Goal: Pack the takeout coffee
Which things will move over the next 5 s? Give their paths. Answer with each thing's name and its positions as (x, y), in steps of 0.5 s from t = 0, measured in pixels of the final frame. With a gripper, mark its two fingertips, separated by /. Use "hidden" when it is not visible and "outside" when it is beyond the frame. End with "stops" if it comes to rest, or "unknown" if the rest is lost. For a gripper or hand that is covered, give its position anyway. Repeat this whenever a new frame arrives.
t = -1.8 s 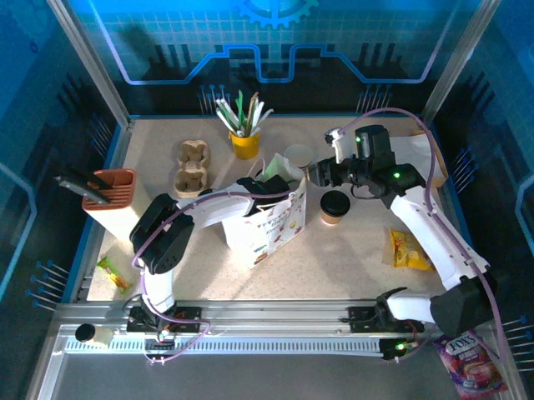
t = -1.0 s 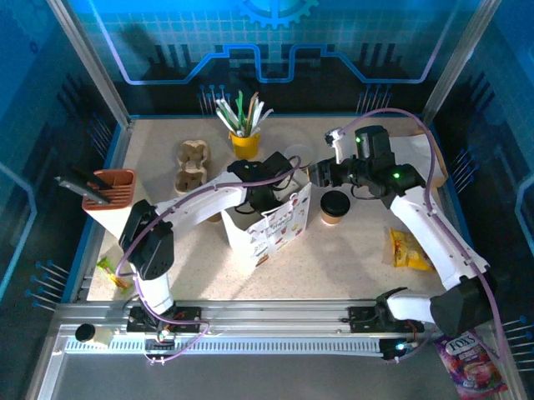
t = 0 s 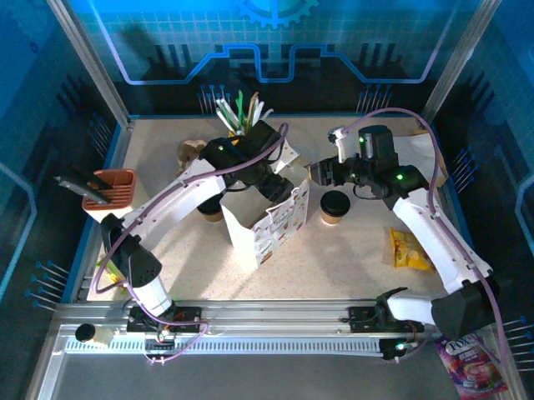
robot's left gripper: (271, 177)/(286, 191) (267, 150)/(284, 164) (199, 148)/(227, 151) (188, 191)/(218, 192) (195, 195)/(224, 199) (196, 196)/(223, 202) (198, 198)/(222, 203) (200, 197)/(221, 202) (197, 202)/(219, 207) stops
robot's right gripper: (311, 168)/(325, 163) (313, 165)/(329, 160) (326, 163)/(349, 155) (323, 175)/(347, 168) stops

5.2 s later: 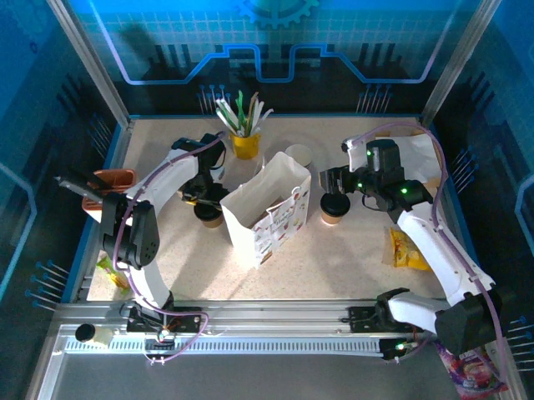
coffee cup with black lid: (209, 212) (209, 212) (209, 212) (197, 192) (203, 170) (222, 166) (245, 185) (254, 194) (253, 202) (249, 207) (251, 206)
robot's left gripper: (197, 204)/(219, 209) (197, 204)/(219, 209) (198, 204)/(217, 209) (183, 194)/(203, 197) (175, 157)/(198, 161) (198, 162)/(221, 173) (226, 178)/(247, 192) (238, 183)/(257, 198) (240, 193)/(259, 207) (237, 194)/(256, 208) (241, 192)/(259, 207)
robot's right gripper: (323, 174)/(347, 167) (323, 174)/(346, 167) (323, 174)/(346, 167) (322, 175)/(344, 168) (314, 161)/(336, 153) (290, 169)/(304, 160) (292, 170)/(299, 165) (293, 169)/(297, 167) (293, 171)/(295, 169) (295, 175)/(299, 172) (294, 176)/(297, 174)

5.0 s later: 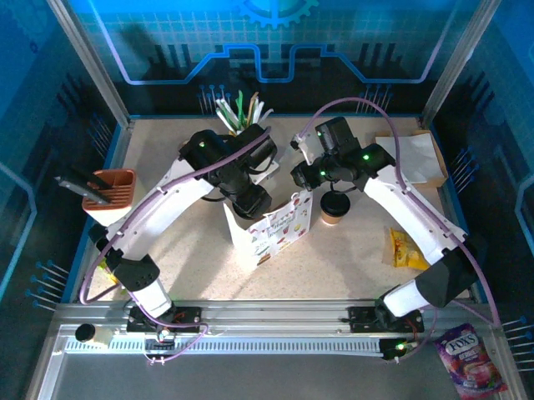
coffee cup with black lid: (251, 206) (251, 204) (252, 206) (252, 211) (251, 215) (250, 217) (251, 218) (251, 220) stops
robot's left gripper: (241, 192)/(259, 207) (240, 189)/(257, 206) (244, 193)/(261, 210) (245, 198)/(261, 215) (245, 200)/(260, 217) (245, 205)/(259, 221) (245, 209)/(259, 224) stops

